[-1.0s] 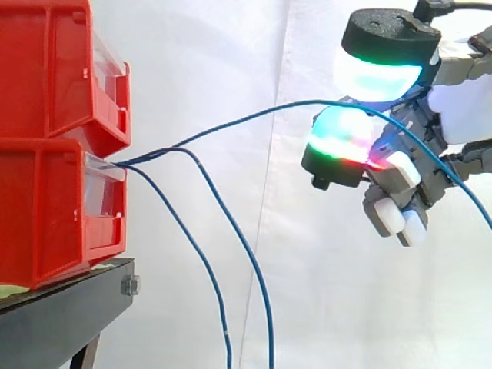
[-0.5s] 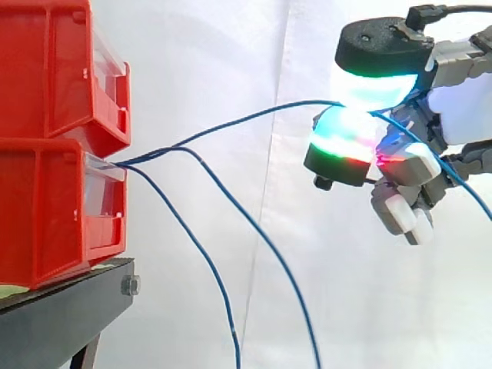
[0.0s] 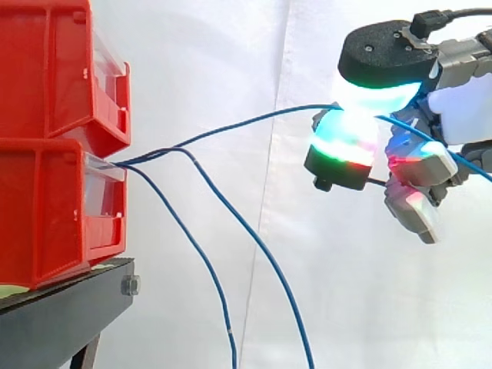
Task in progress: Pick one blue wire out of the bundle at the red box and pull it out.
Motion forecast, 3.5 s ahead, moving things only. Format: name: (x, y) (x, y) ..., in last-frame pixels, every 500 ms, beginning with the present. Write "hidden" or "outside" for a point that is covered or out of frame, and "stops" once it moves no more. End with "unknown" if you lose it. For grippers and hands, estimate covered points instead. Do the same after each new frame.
blue wire: (309, 107) (313, 109) (316, 110) stops
robot's hand: (410, 141) (411, 149) (397, 154) (395, 155) (397, 154) stops

